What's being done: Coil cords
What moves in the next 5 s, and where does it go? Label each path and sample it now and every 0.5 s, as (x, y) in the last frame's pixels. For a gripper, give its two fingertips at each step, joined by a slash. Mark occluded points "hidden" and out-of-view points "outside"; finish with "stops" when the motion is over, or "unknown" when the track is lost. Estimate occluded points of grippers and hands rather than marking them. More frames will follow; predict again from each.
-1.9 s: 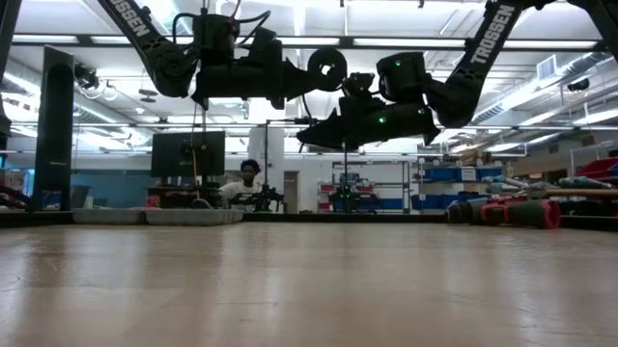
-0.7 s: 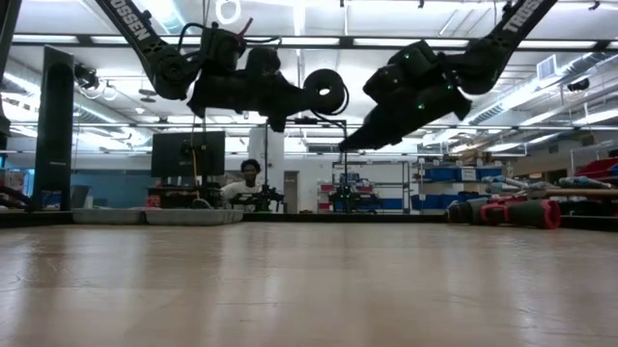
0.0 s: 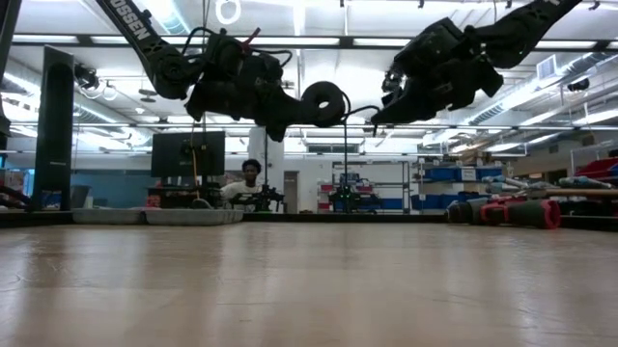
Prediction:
black spool: (323, 104) (323, 109) (323, 110) (329, 104) (336, 102) (343, 97) (349, 80) (350, 57) (350, 34) (357, 37) (360, 46)
black cord: (344, 111) (344, 110) (342, 105) (337, 95) (338, 92) (341, 88) (345, 73) (347, 55) (349, 37) (356, 41) (360, 52)
robot's left gripper: (318, 115)/(318, 114) (318, 120)/(317, 119) (317, 123)/(317, 123) (320, 117)/(320, 117) (322, 122)/(322, 122) (331, 108)/(330, 107) (339, 95)/(338, 94) (336, 75)/(336, 74) (340, 46)/(340, 46) (351, 57)/(350, 56) (356, 65)/(356, 65)
robot's right gripper: (375, 120)/(375, 120) (372, 101)/(372, 101) (364, 93)/(364, 93) (346, 73)/(346, 73) (326, 80)/(325, 80) (329, 73)/(324, 76) (319, 62)/(315, 65) (320, 69)/(319, 69) (326, 66)/(326, 66) (330, 74)/(329, 75) (355, 96)/(354, 96)

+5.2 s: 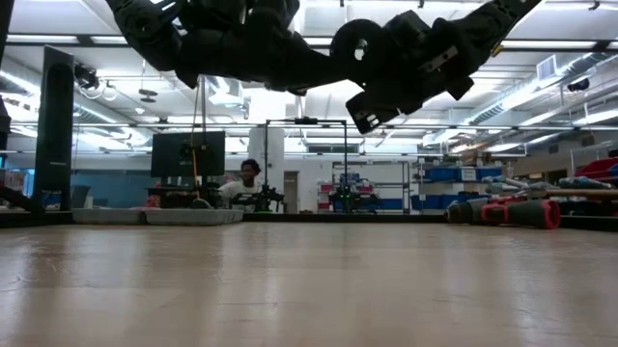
black spool: (360, 50) (356, 76) (351, 105) (352, 127) (353, 148) (353, 166) (352, 169) (351, 174) (349, 179) (347, 183) (345, 187)
black cord: (361, 57) (358, 83) (355, 114) (357, 148) (358, 183) (359, 210) (358, 211) stops
robot's left gripper: (355, 74)/(355, 74) (349, 97)/(349, 97) (340, 121)/(340, 121) (350, 152)/(350, 151) (354, 160)/(354, 159) (340, 182)/(340, 182) (336, 188)/(336, 187) (337, 188)/(337, 187) (332, 194)/(333, 193) (323, 180)/(324, 179) (284, 203)/(284, 203)
robot's right gripper: (363, 98)/(361, 99) (365, 113)/(357, 119) (389, 124)/(380, 131) (402, 137)/(393, 145) (416, 161)/(410, 168) (390, 154)/(385, 159) (352, 128)/(349, 133) (341, 156)/(339, 160) (343, 168)/(343, 168) stops

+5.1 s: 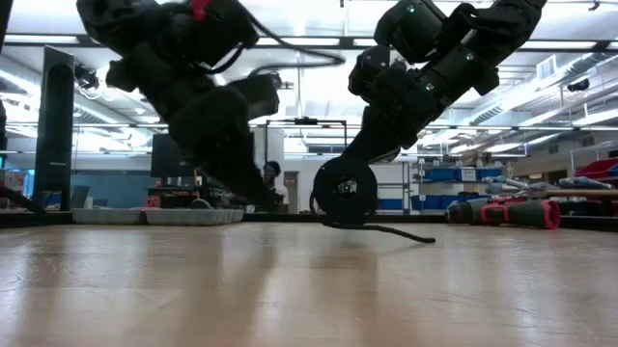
black spool: (345, 188) (338, 179) (340, 179) (348, 190) (348, 191) (347, 191) (346, 189) (345, 186) (344, 179) (354, 178) (361, 186)
robot's left gripper: (275, 210)/(275, 210) (297, 216)/(300, 213) (300, 220)/(304, 217) (301, 221)/(304, 217) (307, 217)/(312, 212) (310, 215)/(314, 210) (307, 219)/(311, 213) (312, 214)/(317, 208) (310, 215)/(314, 211) (305, 220)/(308, 217) (298, 223)/(300, 212)
robot's right gripper: (338, 170)/(338, 170) (333, 162)/(333, 162) (337, 165)/(337, 165) (344, 175)/(344, 175) (344, 175)/(344, 175) (343, 174)/(343, 174) (342, 172)/(342, 172) (341, 170)/(341, 170) (338, 163)/(338, 163) (346, 155)/(346, 155) (350, 166)/(350, 166)

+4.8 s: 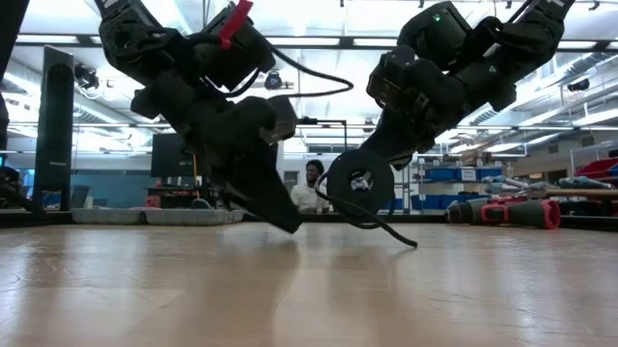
black spool: (360, 182) (363, 192) (360, 190) (353, 179) (346, 171) (346, 165) (345, 167) (349, 155) (350, 152) stops
black cord: (359, 204) (362, 212) (361, 211) (355, 204) (352, 198) (348, 193) (344, 193) (345, 185) (344, 182) stops
robot's left gripper: (294, 230)/(297, 225) (318, 187)/(316, 168) (321, 199)/(325, 187) (326, 195)/(330, 185) (333, 184)/(339, 175) (338, 177)/(338, 176) (338, 175)/(338, 175) (340, 163)/(340, 163) (348, 153)/(349, 152) (341, 165)/(341, 164) (344, 159)/(345, 159)
robot's right gripper: (350, 165)/(350, 165) (354, 174)/(354, 174) (352, 172)/(352, 172) (345, 160)/(345, 160) (340, 152)/(340, 152) (342, 145)/(341, 151) (403, 146)/(402, 153) (412, 184)/(405, 192) (380, 199)/(378, 205) (358, 232)/(358, 232) (364, 244)/(364, 244)

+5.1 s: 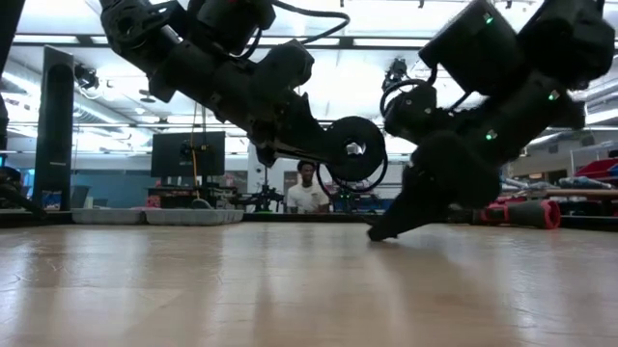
black spool: (353, 148) (346, 160) (341, 163) (353, 142) (365, 121) (375, 107) (385, 102) (394, 96) (394, 112) (385, 135) (375, 154)
black cord: (349, 179) (365, 188) (376, 171) (376, 144) (377, 117) (381, 102) (388, 102) (396, 103) (400, 122) (392, 155) (383, 180)
robot's left gripper: (344, 159)/(344, 159) (335, 171)/(335, 171) (328, 177)/(328, 176) (332, 171)/(333, 170) (343, 138)/(343, 137) (353, 106)/(352, 105) (371, 83)/(370, 82) (375, 114)/(375, 114) (383, 131)/(383, 131) (370, 155)/(370, 154) (355, 180)/(355, 180)
robot's right gripper: (378, 246)/(378, 246) (430, 221)/(430, 221) (477, 159)/(476, 159) (417, 88)/(417, 88) (366, 88)/(365, 88) (349, 103)/(349, 103) (364, 111)/(363, 112) (384, 149)/(384, 150) (398, 158)/(393, 165) (447, 203)/(443, 207) (443, 209)/(441, 212)

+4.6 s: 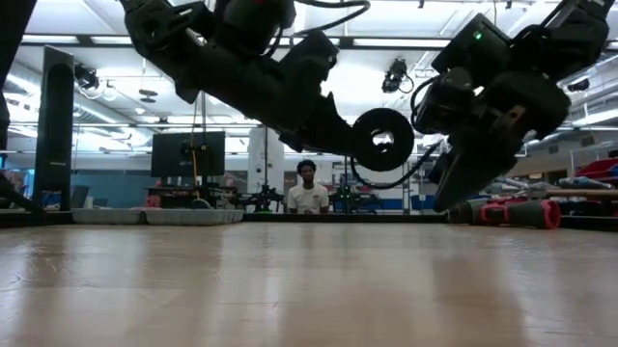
black spool: (382, 140) (373, 157) (363, 175) (357, 183) (353, 184) (351, 187) (352, 193) (356, 195) (360, 195) (362, 192) (362, 190)
black cord: (390, 163) (381, 184) (372, 205) (366, 214) (363, 215) (361, 216) (359, 217) (363, 217) (367, 215) (369, 211) (370, 209)
robot's left gripper: (371, 155)/(371, 155) (356, 180)/(356, 180) (345, 195)/(345, 195) (347, 191)/(347, 191) (347, 183)/(347, 183) (333, 193)/(333, 193) (332, 194)/(332, 194) (301, 190)/(298, 189) (293, 192)/(290, 189) (306, 218)/(308, 217) (309, 219)/(314, 216)
robot's right gripper: (442, 206)/(438, 209) (424, 192)/(422, 195) (389, 142)/(387, 147) (369, 145)/(368, 149) (370, 152)/(369, 156) (356, 171)/(356, 173) (359, 176)/(359, 176) (361, 177)/(361, 177) (361, 178)/(361, 178) (371, 182)/(371, 182) (370, 180)/(370, 180)

